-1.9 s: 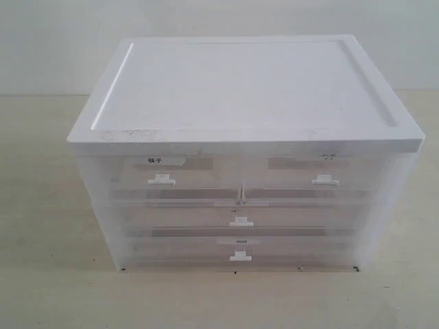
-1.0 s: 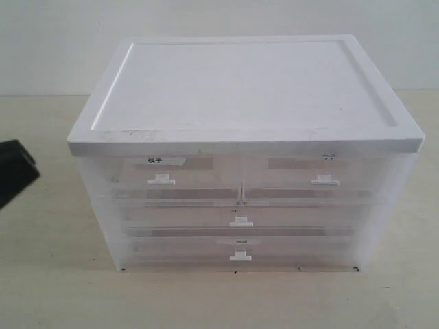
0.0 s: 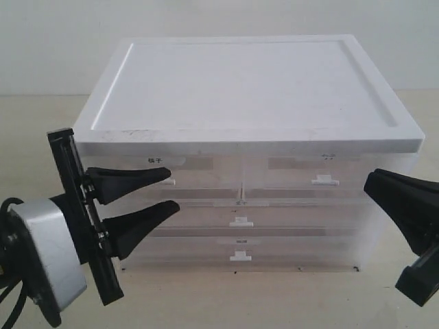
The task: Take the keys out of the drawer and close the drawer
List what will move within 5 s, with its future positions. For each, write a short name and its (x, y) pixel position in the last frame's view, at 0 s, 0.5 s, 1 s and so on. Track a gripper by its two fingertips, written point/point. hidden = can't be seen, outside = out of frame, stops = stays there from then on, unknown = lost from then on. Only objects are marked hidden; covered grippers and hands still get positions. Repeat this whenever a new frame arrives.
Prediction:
white translucent plastic drawer cabinet: (243, 149) (241, 147) (240, 143) (242, 138) stops
small clear drawer with white handle: (167, 163) (165, 157) (166, 151) (171, 147) (171, 147) (171, 147) (167, 153) stops
robot's left gripper: (167, 172)/(175, 205) (169, 173)/(174, 200) (159, 162)/(164, 181) (161, 169)/(163, 175) (161, 161)/(167, 181) (165, 163)/(167, 168) (162, 169)/(163, 174) (158, 201)/(158, 206) (161, 165)/(168, 195) (164, 158)/(170, 186) (165, 164)/(170, 186)
robot's right gripper: (370, 180)/(370, 180) (370, 180)/(370, 180) (382, 150)/(382, 150) (354, 169)/(354, 169) (352, 168)/(352, 168) stops

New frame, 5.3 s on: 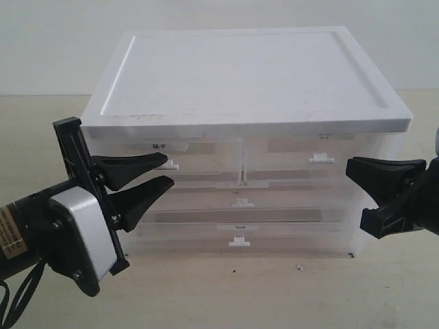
small clear drawer with white handle: (169, 149) (169, 151) (167, 154) (167, 154) (167, 154) (167, 154) (168, 152) (171, 148) (167, 154) (164, 163) (163, 169)
robot's left gripper: (162, 157)/(167, 179) (163, 166)/(164, 170) (157, 178)/(158, 182) (182, 197)/(183, 202) (191, 196)/(191, 221) (167, 169)/(166, 193) (173, 169)/(170, 193) (170, 155)/(168, 177) (168, 162)/(168, 167) (166, 199)/(165, 203) (170, 245)/(169, 250)

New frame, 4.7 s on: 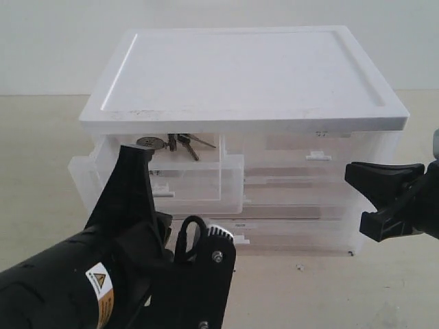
small clear drawer with white handle: (163, 169) (163, 169) (163, 169) (163, 172) (161, 189) (156, 210) (154, 219) (152, 223) (151, 223) (141, 218) (139, 218)
bunch of keys with blue fob: (176, 138) hidden hidden hidden hidden (172, 184) (170, 193) (169, 197) (168, 196) (161, 197) (145, 192)
robot's left gripper: (164, 222)/(163, 227) (192, 229)/(193, 235) (162, 142)/(171, 188) (173, 169)/(175, 188) (167, 212)/(167, 218) (164, 262)/(164, 269) (171, 250)/(173, 303) (167, 164)/(186, 219) (159, 165)/(193, 206) (153, 171)/(191, 199) (162, 177)/(169, 183)

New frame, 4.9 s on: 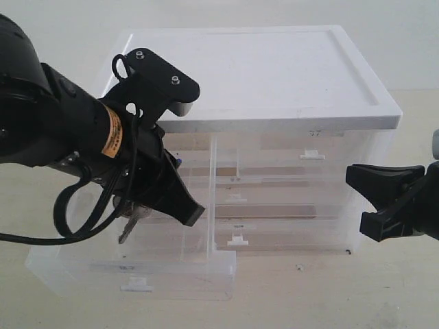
small clear drawer with white handle: (139, 218) (137, 217) (137, 217) (137, 217) (135, 219) (134, 220) (138, 213) (142, 206) (150, 188) (158, 171) (162, 156)
bunch of keys with blue fob: (146, 199) (141, 171) (212, 174) (250, 173) (236, 219) (228, 293) stops
robot's left gripper: (165, 181)/(172, 187) (163, 144)/(171, 152) (261, 104)/(269, 115) (265, 145)/(271, 155) (256, 131)/(275, 162) (270, 97)/(275, 106) outside (114, 289)/(115, 295) (139, 215)/(141, 220) (140, 183)/(142, 187) (149, 151)/(152, 154)

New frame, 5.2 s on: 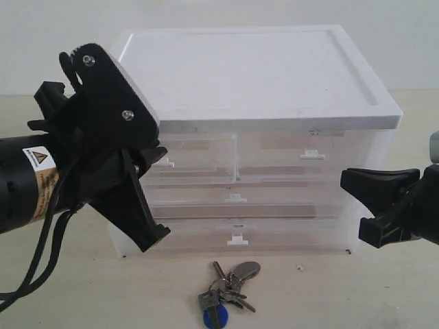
white translucent plastic drawer cabinet: (237, 136) (237, 136) (237, 136) (237, 136) (235, 133) (233, 130) (233, 129) (233, 128) stops
small clear drawer with white handle: (164, 149) (164, 149) (165, 146) (166, 143) (165, 140) (163, 135) (162, 134) (163, 133) (167, 131) stops
robot's left gripper: (155, 148)/(157, 151) (143, 205)/(145, 208) (143, 154)/(145, 157) (181, 277)/(182, 281) (172, 234)/(174, 237) (221, 227)/(222, 230) (250, 246)/(252, 249) (212, 168)/(216, 172) (192, 180)/(195, 184) (175, 178)/(178, 182) (116, 161)/(118, 168)
robot's right gripper: (345, 178)/(345, 178) (343, 177)/(343, 177) (344, 179)/(344, 179) (343, 177)/(343, 177) (343, 177)/(343, 177) (341, 177)/(341, 177) (325, 217)/(325, 217) (308, 247)/(308, 247) (325, 217)/(325, 217) (306, 203)/(306, 203) (415, 162)/(415, 162)

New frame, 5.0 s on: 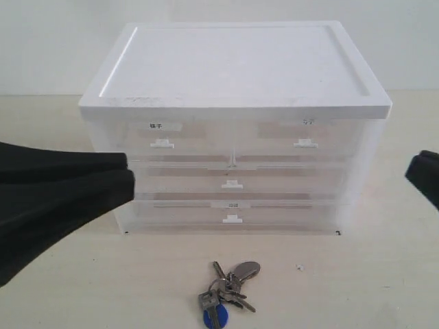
robot's left gripper: (116, 161)/(118, 168) outside outside outside (72, 294)/(73, 301) (15, 203)/(18, 206) outside stops
robot's right gripper: (415, 162)/(415, 162) outside stops

